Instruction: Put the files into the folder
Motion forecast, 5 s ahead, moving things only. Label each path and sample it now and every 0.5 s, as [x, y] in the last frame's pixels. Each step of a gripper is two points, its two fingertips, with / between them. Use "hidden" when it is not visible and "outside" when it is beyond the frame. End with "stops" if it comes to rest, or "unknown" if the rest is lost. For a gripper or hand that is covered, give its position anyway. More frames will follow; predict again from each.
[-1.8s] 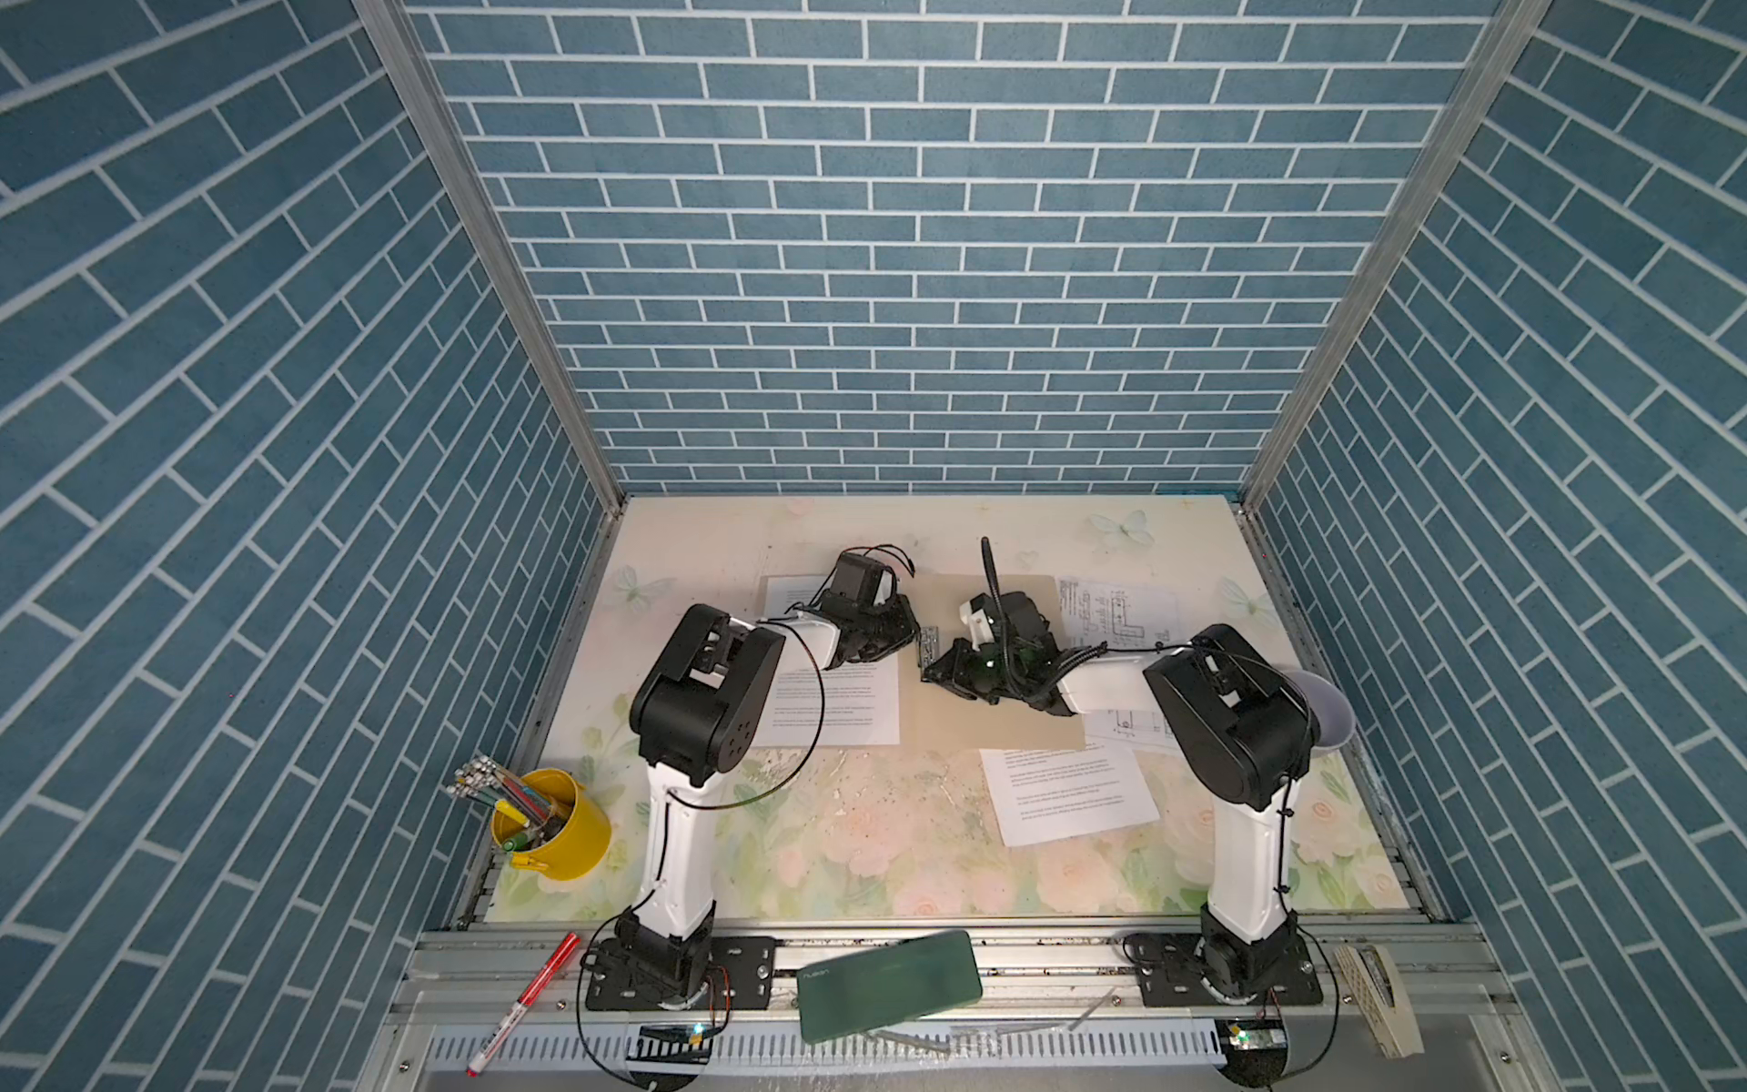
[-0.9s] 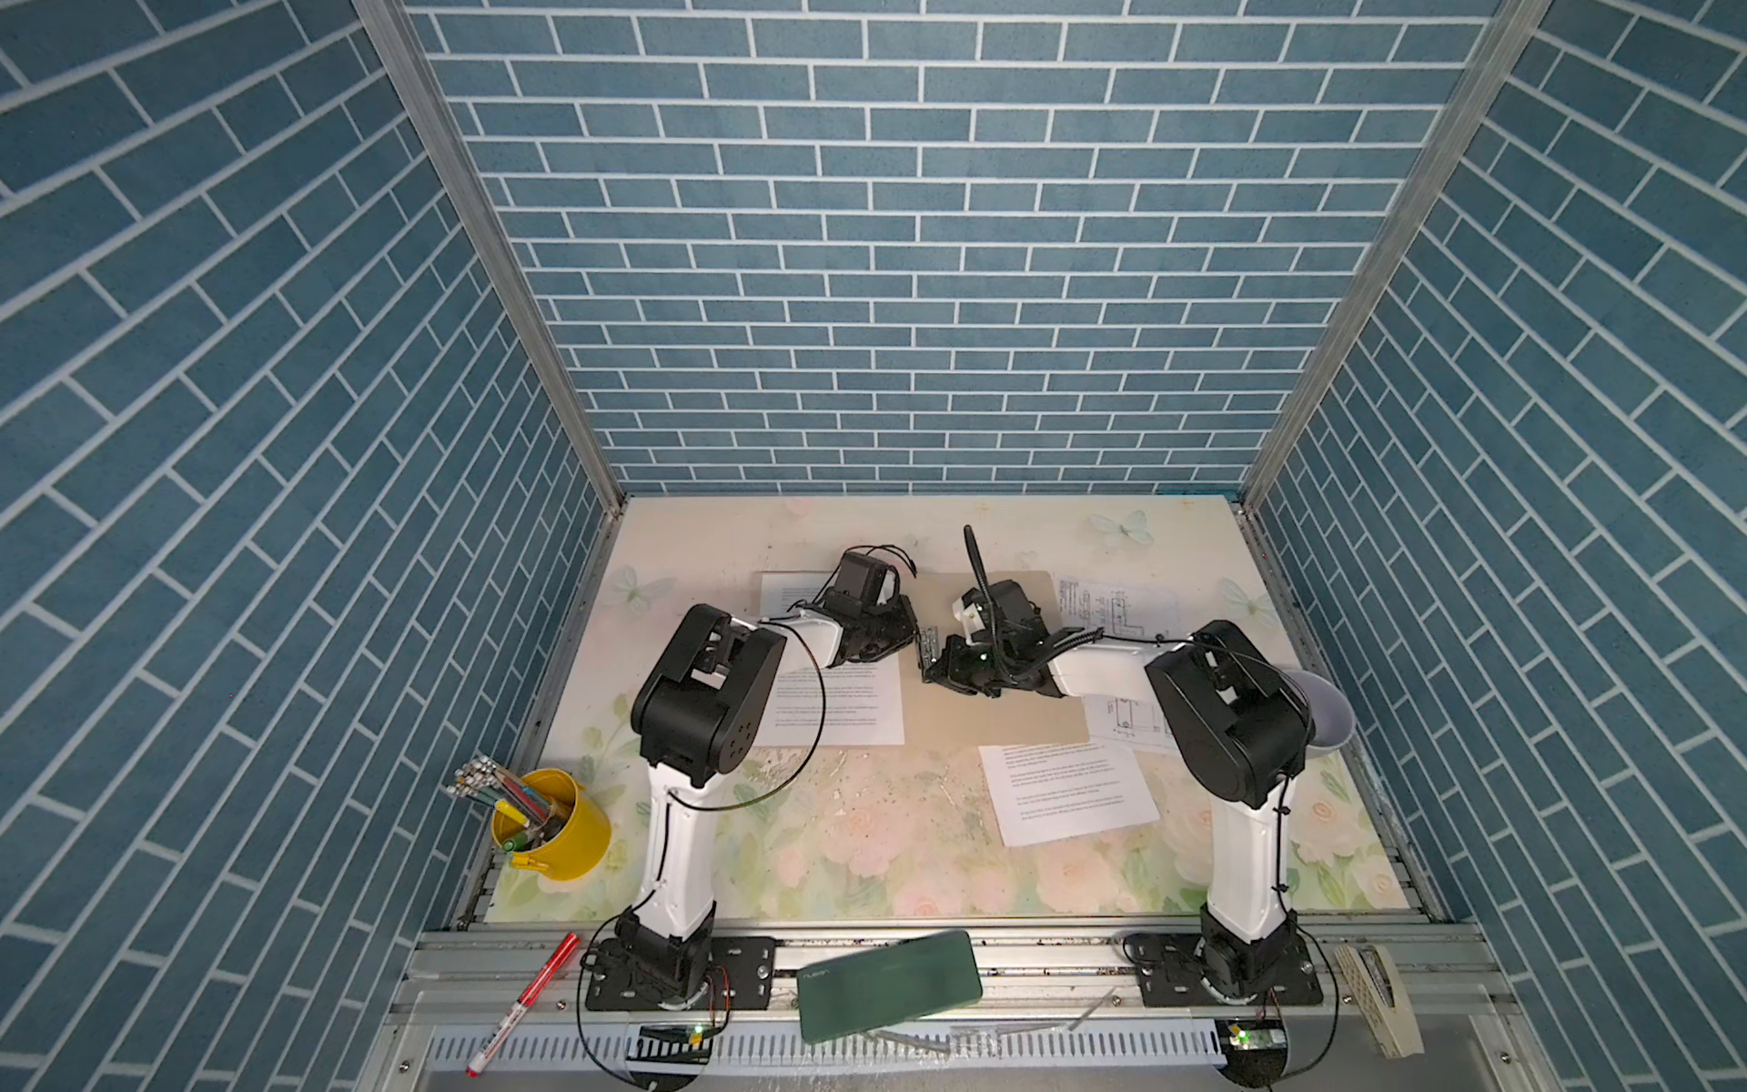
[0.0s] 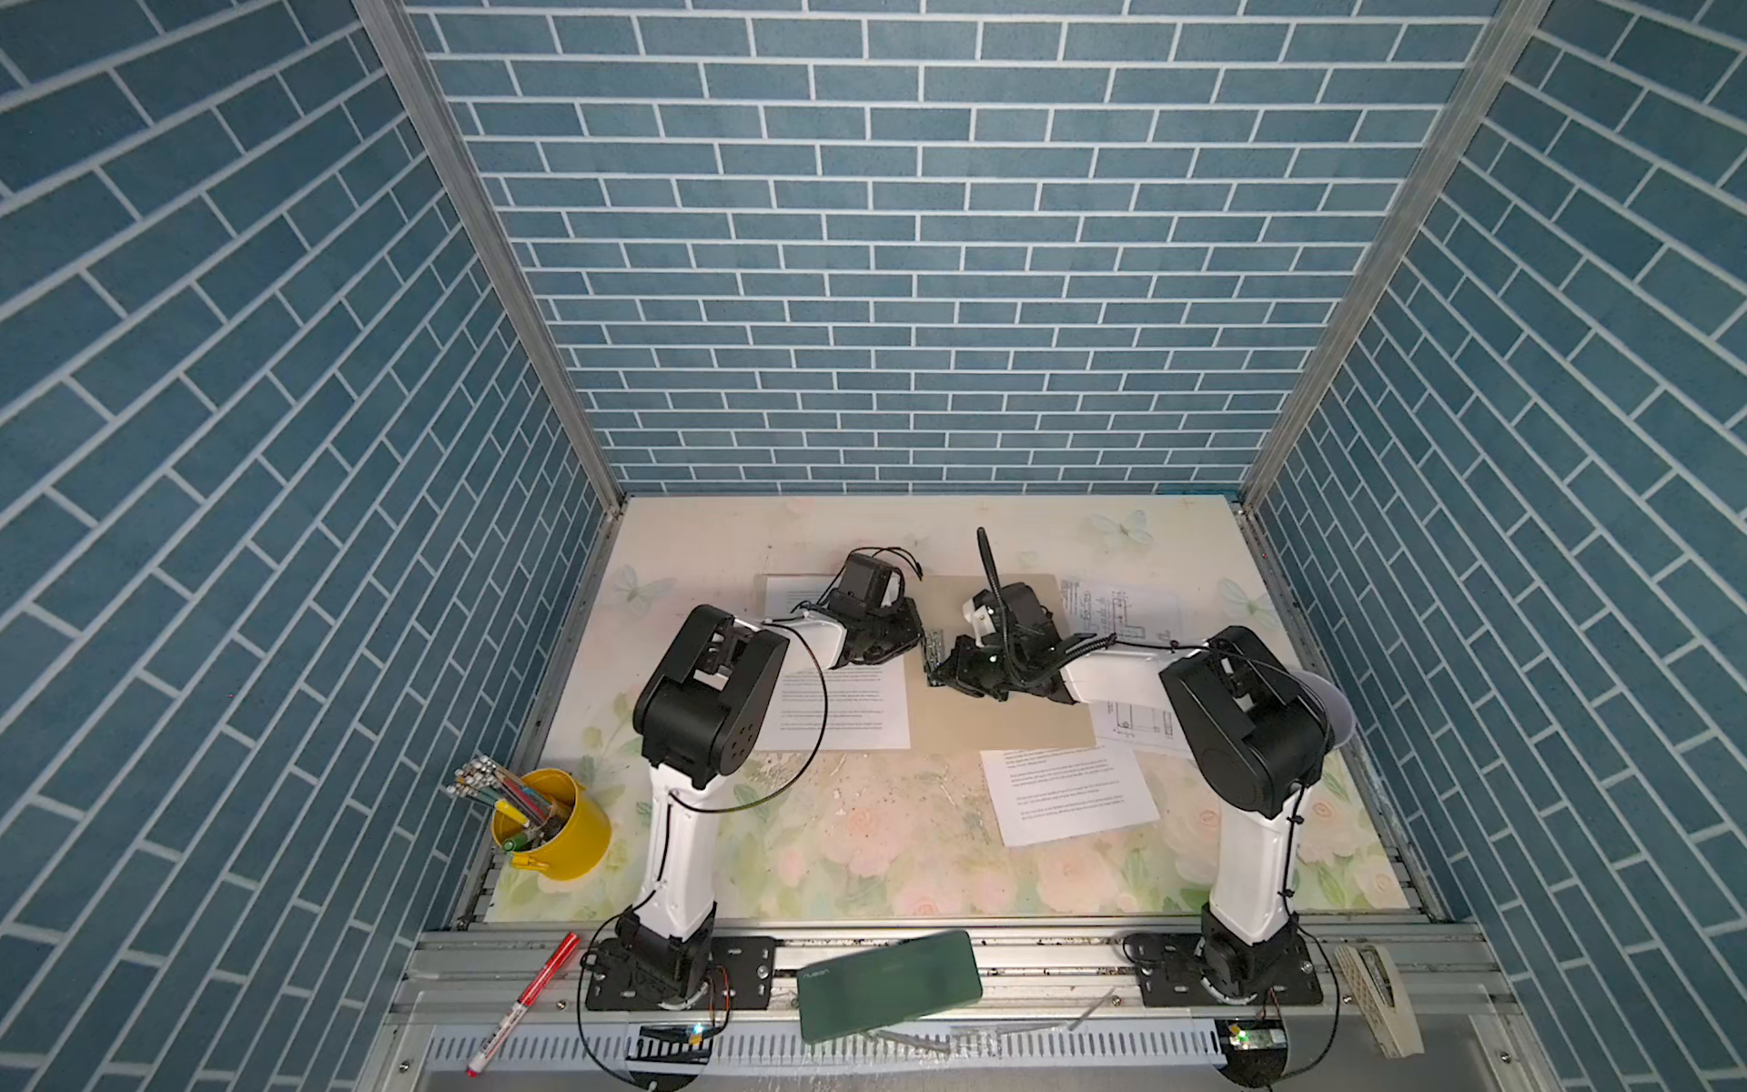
robot's left gripper: [919, 633]/[921, 633] [919, 634]/[921, 633] [919, 634]/[923, 632] [916, 635]/[928, 629] [902, 623]/[935, 602] [899, 653]/[945, 623] [932, 668]/[974, 636] [940, 645]/[980, 611] [933, 613]/[971, 581] stops
robot's right gripper: [934, 677]/[934, 677] [931, 675]/[931, 675] [929, 648]/[939, 652] [983, 672]/[999, 679] [973, 677]/[992, 686] [1012, 643]/[1051, 658] [1053, 664]/[1094, 685] [1057, 675]/[1097, 696] [1056, 675]/[1093, 695] [1051, 668]/[1089, 687] [1041, 660]/[1075, 676]

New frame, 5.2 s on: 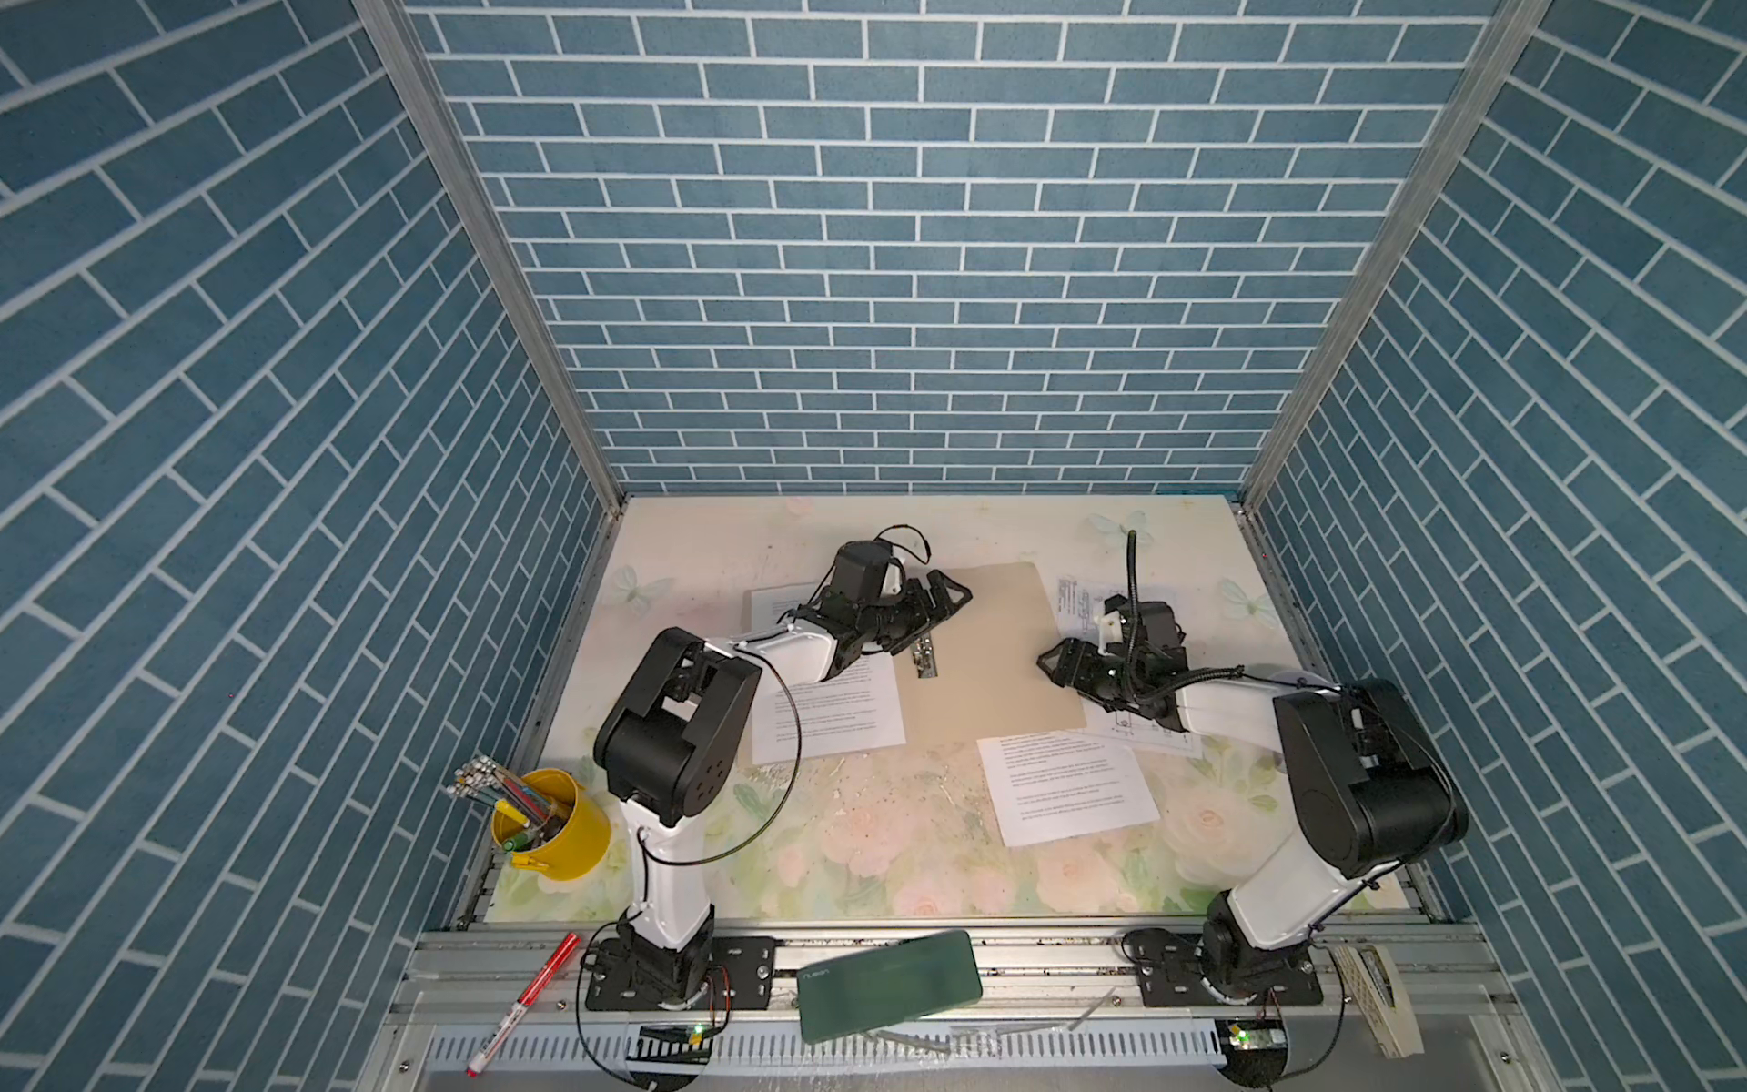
tan folder with metal clip: [909, 655] [887, 652] [861, 650] stops
printed text page: [824, 669] [803, 661] [776, 653] stops
robot's left gripper: [930, 623]/[970, 594] [922, 625]/[964, 600] [901, 639]/[949, 618] [909, 683]/[962, 665] [931, 756]/[990, 742] [961, 817]/[1019, 802] [1011, 844]/[1057, 826] [1016, 841]/[1052, 821] [1015, 828]/[1037, 812] [1011, 813]/[1021, 805] [1007, 810]/[1008, 809]
robot's right gripper: [1039, 662]/[1070, 677] [1019, 668]/[1047, 681] [990, 667]/[1018, 679] [1014, 660]/[1048, 674] [1071, 710]/[1112, 728] [1097, 746]/[1142, 767] [1105, 770]/[1145, 792] stops

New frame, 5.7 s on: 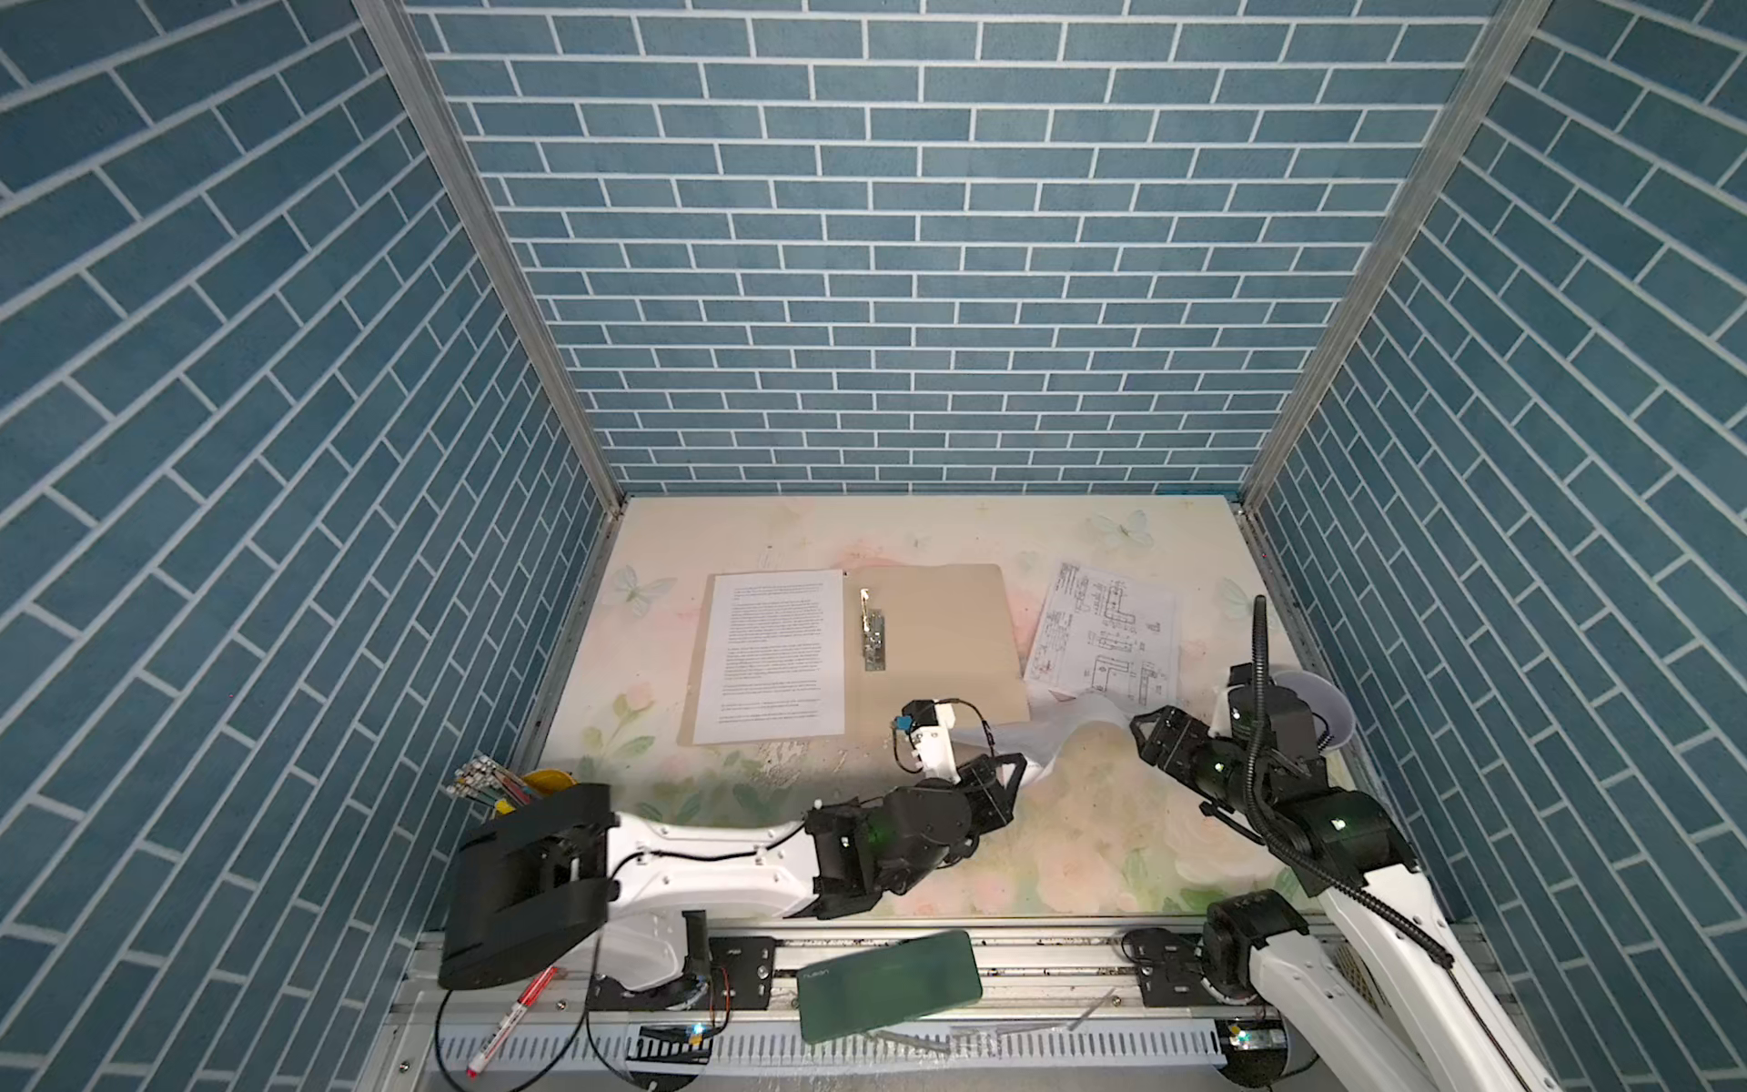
printed text page: [1059, 721] [1043, 685] [1018, 612] [1039, 620] [1004, 693] [994, 710] stops
robot's left gripper: [1021, 760]/[1022, 759] [1006, 737]/[1007, 736] [1004, 664]/[1008, 663] [960, 683]/[964, 681] [962, 739]/[965, 736] [951, 700]/[993, 688] [881, 743]/[940, 737] [885, 755]/[942, 751] [903, 752]/[954, 747] [914, 761]/[958, 750] [921, 765]/[955, 749]
robot's right gripper: [1136, 723]/[1180, 750] [1134, 711]/[1179, 738] [1120, 683]/[1162, 709] [1121, 672]/[1161, 700] [1118, 689]/[1153, 720] [1099, 688]/[1130, 718] [1067, 689]/[1095, 714] [1061, 688]/[1082, 708] stops

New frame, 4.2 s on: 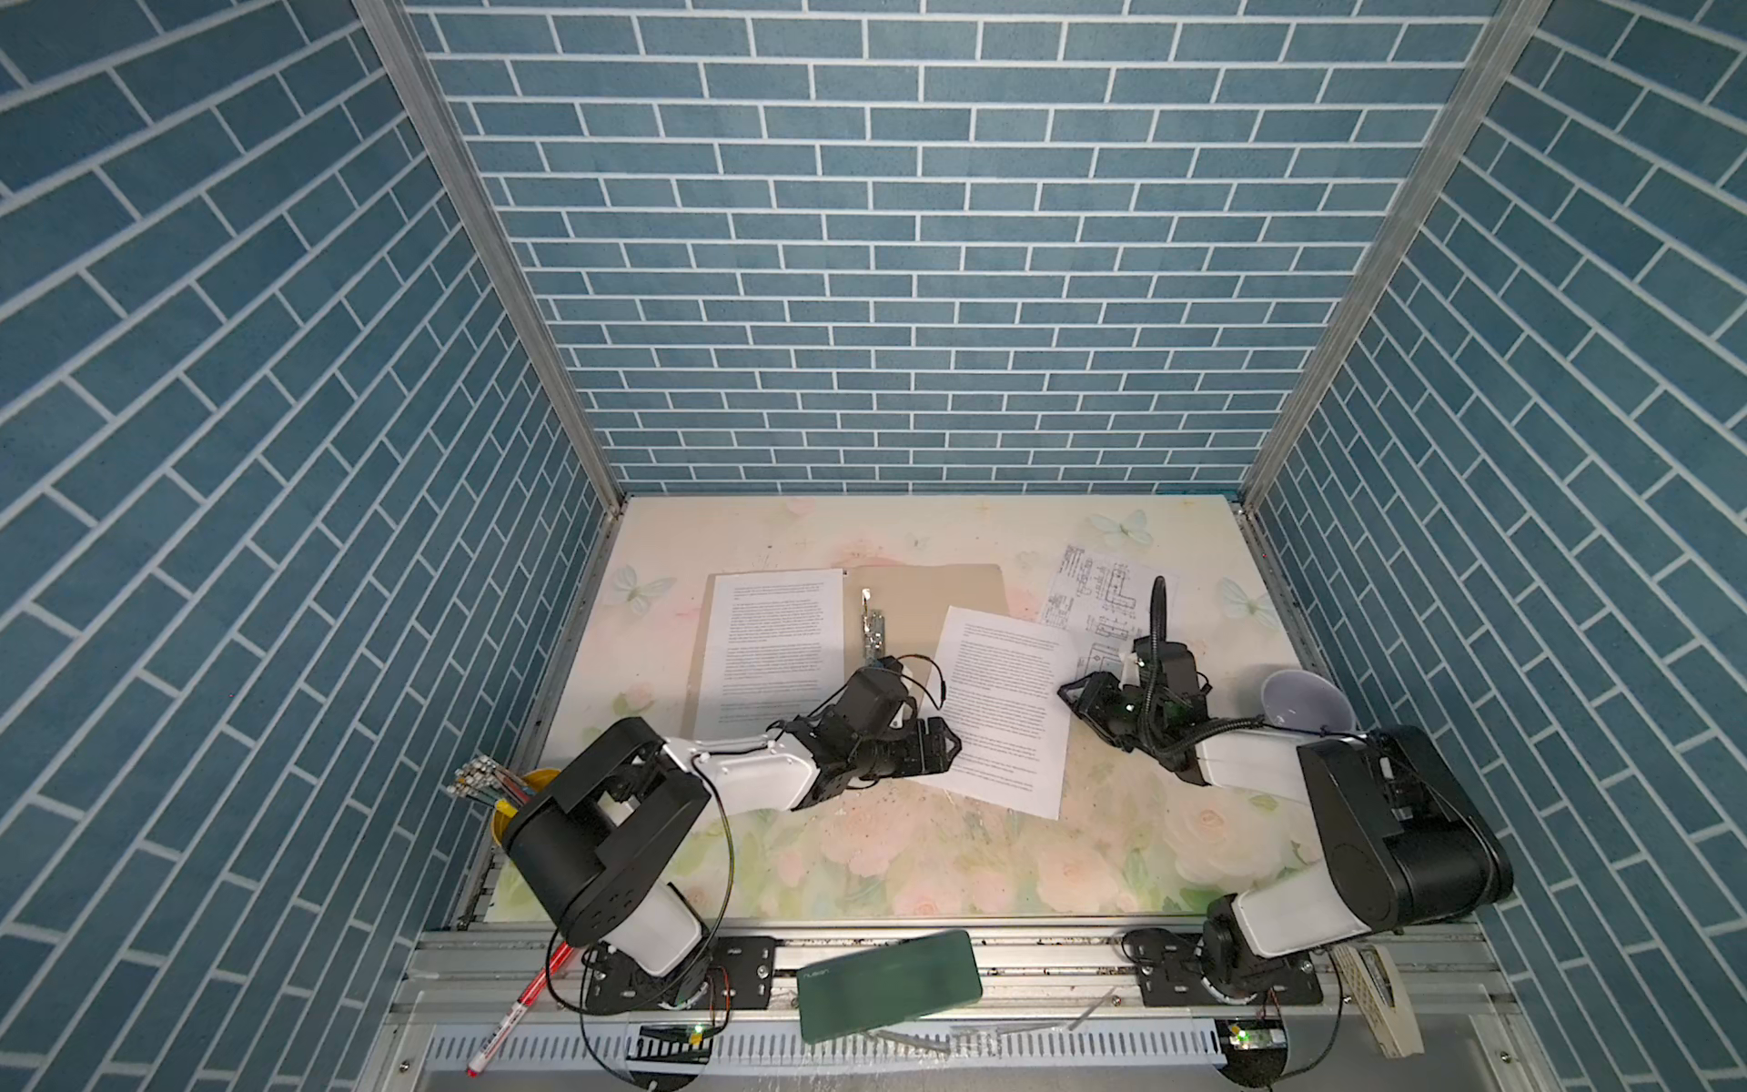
printed text page: [994, 710] [996, 713] [999, 713] [1003, 708] [1007, 681] [1014, 668] [1016, 673] [1018, 686] [1022, 701] [1034, 674] [1014, 611]
robot's left gripper: [911, 755]/[959, 747] [917, 764]/[958, 750] [929, 754]/[955, 740] [949, 733]/[953, 730] [951, 706]/[952, 706] [962, 692]/[963, 692] [963, 695]/[964, 694] [960, 703]/[961, 702] [944, 724]/[954, 715] [892, 739]/[939, 715] [824, 722]/[883, 703]
robot's right gripper: [1060, 692]/[1075, 707] [1057, 695]/[1070, 708] [1057, 696]/[1069, 708] [1058, 698]/[1071, 711] [1069, 684]/[1091, 709] [1061, 687]/[1079, 714] [1059, 673]/[1067, 689] [1063, 673]/[1065, 678] [1065, 677]/[1065, 677] [1072, 646]/[1072, 646] [999, 579]/[999, 579]

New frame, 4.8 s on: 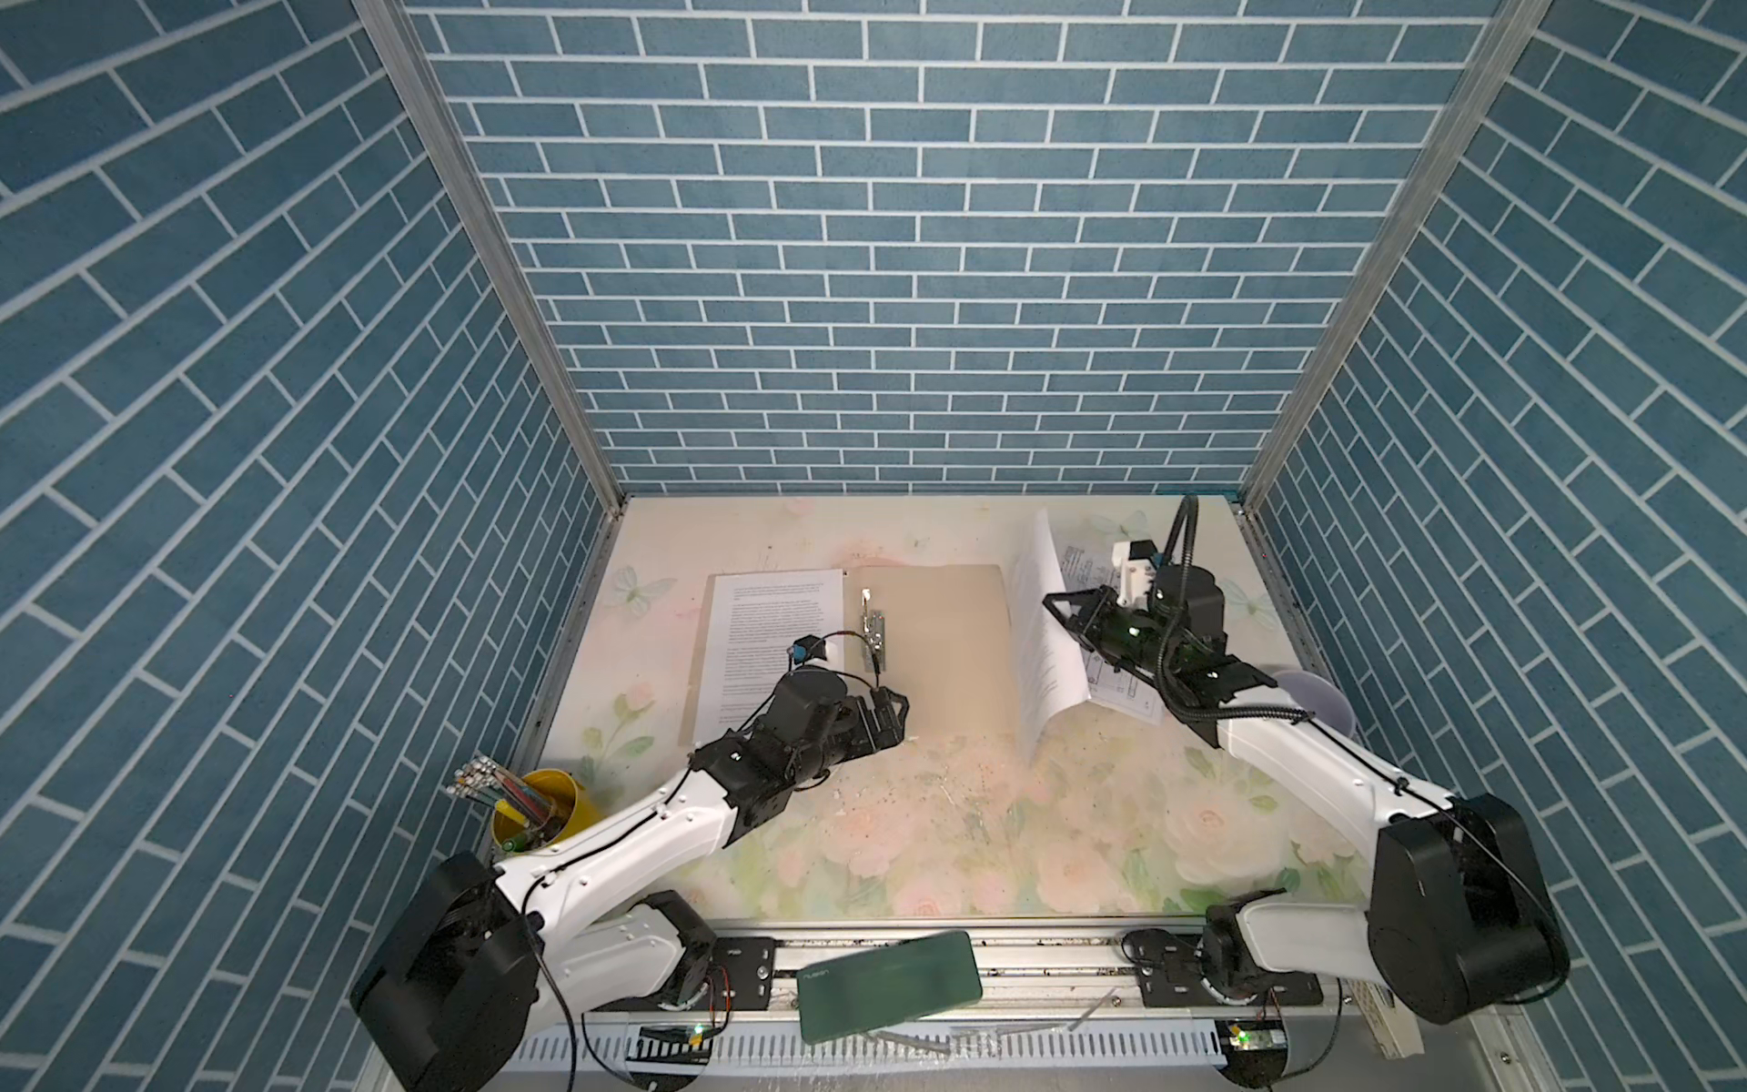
printed text page: [1045, 628] [967, 585] [940, 595] [946, 641] [944, 650] [964, 628] [934, 575] [921, 580] [922, 619] [931, 637] [940, 652]
robot's left gripper: [848, 721]/[906, 703] [812, 711]/[870, 690] [798, 714]/[857, 693] [802, 716]/[860, 695] [809, 721]/[866, 700] [823, 728]/[875, 704] [822, 719]/[870, 691] [818, 729]/[865, 697] [831, 732]/[872, 698] stops
robot's right gripper: [1046, 600]/[1046, 600] [931, 554]/[931, 554] [976, 569]/[976, 569] [995, 622]/[995, 622] [993, 624]/[993, 624] [992, 586]/[992, 586] [915, 538]/[915, 538] [922, 534]/[922, 534] [961, 580]/[961, 580] [977, 605]/[977, 605] [988, 623]/[988, 623]

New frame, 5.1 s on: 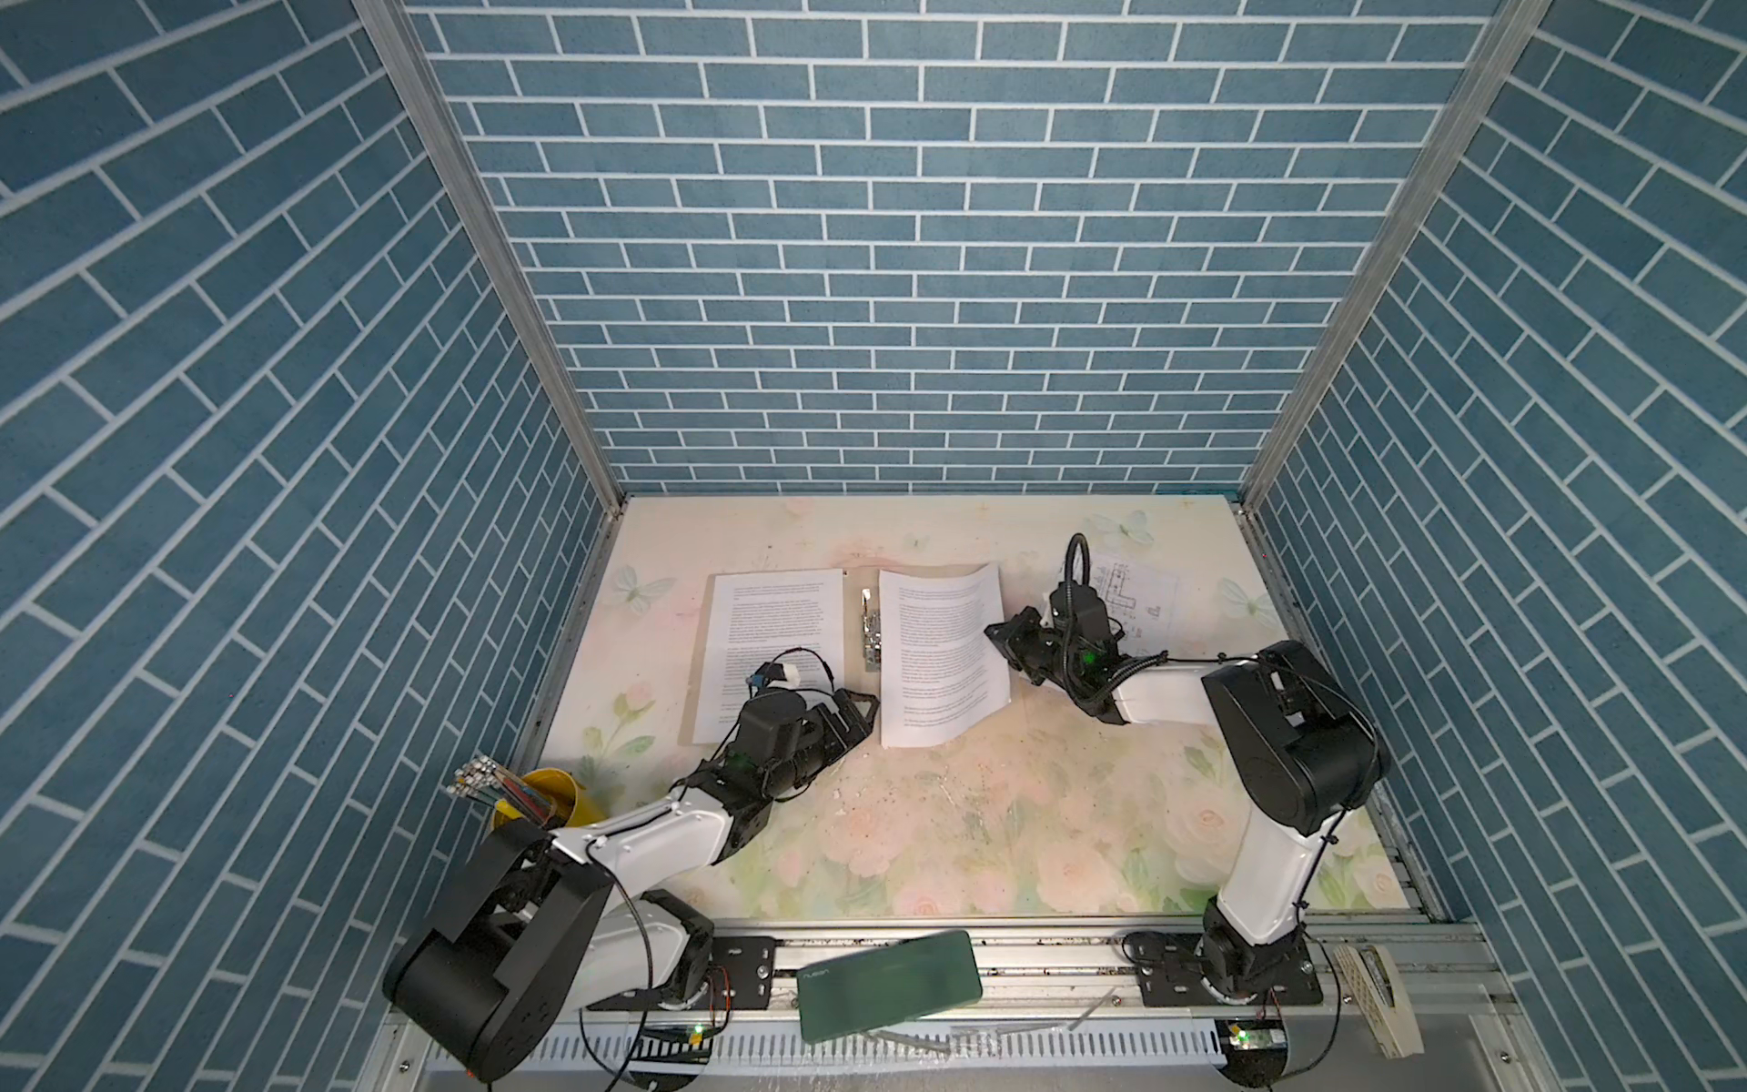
robot's left gripper: [836, 736]/[877, 702] [835, 737]/[877, 703] [835, 737]/[876, 702] [835, 737]/[876, 702] [834, 738]/[875, 704] [834, 738]/[876, 704] [835, 739]/[876, 705] [836, 740]/[877, 706] [836, 740]/[877, 706] [845, 728]/[890, 698] [890, 682]/[943, 661]
robot's right gripper: [988, 629]/[988, 629] [990, 637]/[990, 637] [995, 640]/[995, 640] [999, 646]/[999, 646] [996, 639]/[996, 639] [986, 630]/[986, 630] [985, 628]/[985, 628] [985, 628]/[985, 628] [983, 627]/[996, 642] [1000, 615]/[1024, 637] [1068, 618]/[1118, 649]

